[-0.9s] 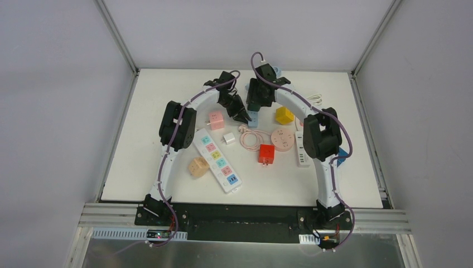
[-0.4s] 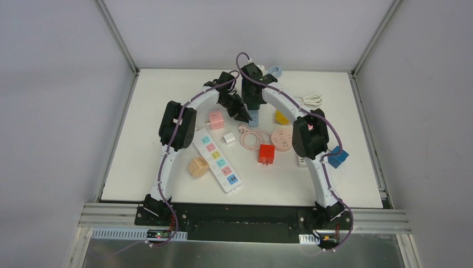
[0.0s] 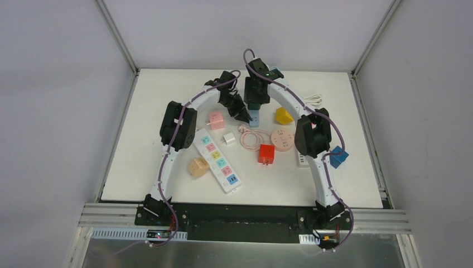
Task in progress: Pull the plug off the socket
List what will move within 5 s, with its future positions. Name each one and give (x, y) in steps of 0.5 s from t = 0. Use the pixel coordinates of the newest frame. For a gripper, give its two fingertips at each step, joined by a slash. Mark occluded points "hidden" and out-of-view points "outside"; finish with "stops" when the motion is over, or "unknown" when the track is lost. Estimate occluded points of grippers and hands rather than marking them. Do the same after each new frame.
dark green cube plug: (254, 104) (255, 104) (259, 101) (259, 103) (259, 103) (260, 104) (265, 104) (261, 103) (262, 103) (272, 100) (244, 106)
robot's left gripper: (251, 120)/(252, 119) (251, 122)/(255, 118) (254, 118)/(258, 115) (256, 119)/(258, 117) (257, 118)/(259, 117) (256, 119)/(258, 117) (256, 117)/(258, 116) (256, 119)/(259, 116) (255, 120)/(260, 115) (248, 110)/(256, 103) (210, 103)/(223, 98)
robot's right gripper: (247, 102)/(259, 103) (248, 103)/(260, 104) (252, 99)/(263, 101) (252, 102)/(264, 102) (258, 100)/(268, 103) (252, 101)/(264, 102) (261, 100)/(270, 106) (253, 100)/(265, 101) (256, 100)/(267, 102) (269, 96)/(279, 101) (240, 103)/(249, 108)

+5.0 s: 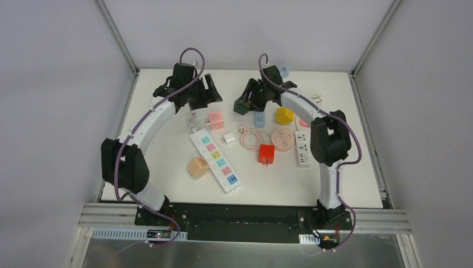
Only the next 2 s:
robot's left gripper: (208, 104)/(222, 99) (184, 121)/(202, 117) (164, 138)/(186, 134) (152, 137)/(176, 133) (139, 138)/(165, 133)
robot's right gripper: (239, 103)/(248, 108) (232, 107)/(244, 115) (234, 101)/(251, 110) (285, 105)/(306, 116) (381, 118)/(399, 138)

